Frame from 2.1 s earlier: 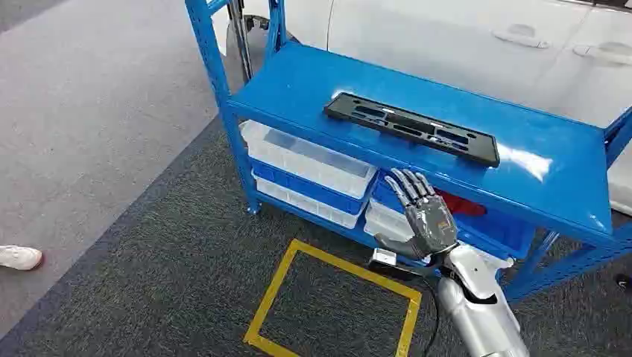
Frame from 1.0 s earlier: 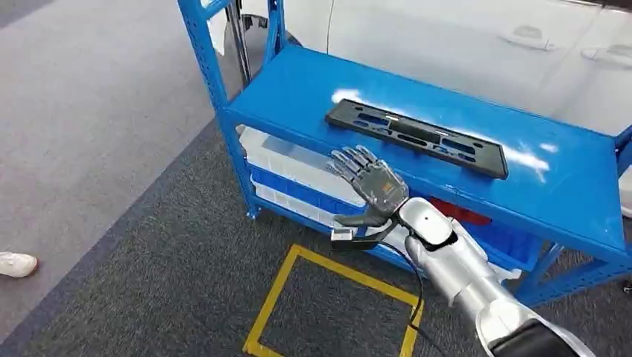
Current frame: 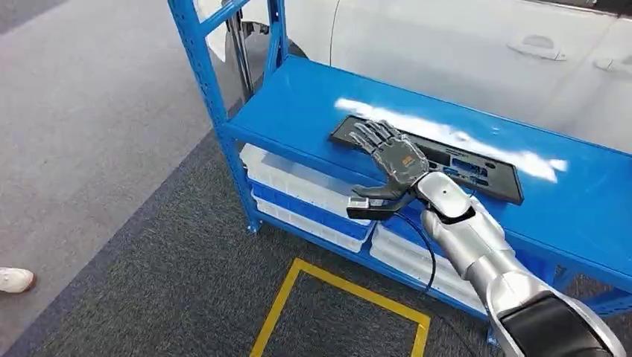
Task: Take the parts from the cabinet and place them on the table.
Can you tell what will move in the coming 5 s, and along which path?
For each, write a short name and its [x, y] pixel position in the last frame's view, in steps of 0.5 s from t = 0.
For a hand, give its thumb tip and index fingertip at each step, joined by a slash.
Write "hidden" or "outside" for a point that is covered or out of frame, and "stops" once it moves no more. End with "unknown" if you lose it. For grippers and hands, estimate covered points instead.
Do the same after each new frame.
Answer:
black license plate holder: [425, 159] [430, 164] [430, 170] [433, 176] [433, 178] [411, 171] [392, 166] [372, 160] [352, 152] [347, 155] [342, 158]
right robot hand: [353, 189]/[350, 134] [361, 181]/[362, 130] [361, 182]/[361, 131] [359, 185]/[359, 134] [358, 185]/[360, 135] [362, 187]/[364, 139] [362, 187]/[366, 139] [359, 186]/[363, 138] [354, 185]/[357, 136] [354, 188]/[355, 138] [353, 190]/[353, 141]

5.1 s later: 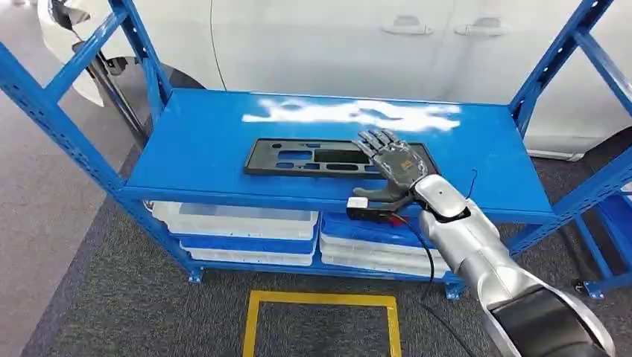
black license plate holder: [341, 159] [336, 162] [332, 166] [328, 171] [328, 183] [329, 195] [333, 200] [336, 203] stops
right robot hand: [353, 190]/[353, 141] [341, 196]/[339, 147] [329, 202]/[325, 154] [319, 207]/[314, 159] [317, 207]/[313, 159] [315, 207]/[312, 159] [313, 210]/[310, 162] [326, 199]/[322, 147] [342, 212]/[334, 157] [328, 246]/[317, 187] [311, 255]/[301, 196]

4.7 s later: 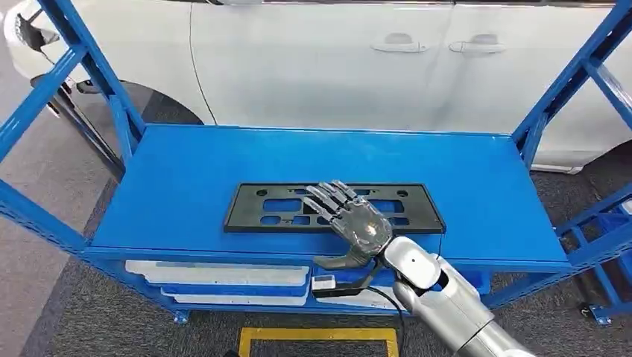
black license plate holder: [334, 208] [333, 206] [332, 203] [333, 201] [337, 200] [336, 194] [337, 194] [280, 162] [238, 216] [207, 311] [228, 311]
right robot hand: [314, 259]/[303, 199] [309, 252]/[299, 195] [305, 245]/[295, 190] [304, 237]/[292, 185] [318, 223]/[297, 178] [325, 216]/[316, 194] [327, 216]/[318, 194] [317, 196]/[309, 163] [320, 259]/[311, 220] [279, 333]/[274, 296] [284, 346]/[280, 316]

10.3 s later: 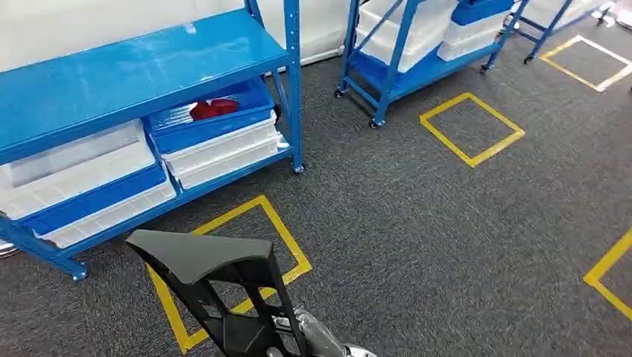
black license plate holder: [229, 310] [232, 306] [234, 306] [242, 303] [239, 304] [240, 301] [240, 300] [239, 302] [236, 306] stops
right robot hand: [273, 350]/[272, 322] [275, 348]/[275, 319] [276, 347]/[276, 319] [279, 345]/[282, 316] [279, 346]/[281, 316] [279, 343]/[281, 313] [279, 342]/[281, 311] [278, 344]/[280, 314] [276, 346]/[277, 317] stops

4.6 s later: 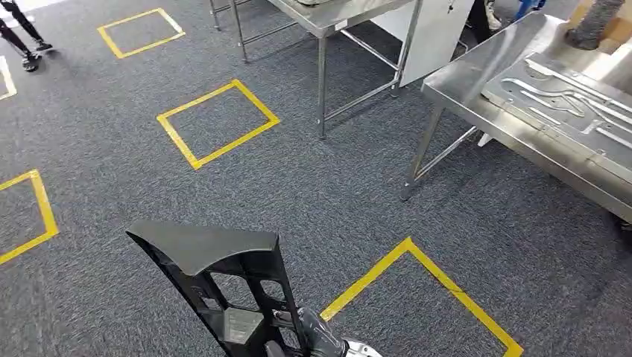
black license plate holder: [231, 305] [232, 306] [233, 308] [234, 308] [236, 308] [239, 309] [240, 310] [242, 310] [243, 310] [238, 312] [233, 313]

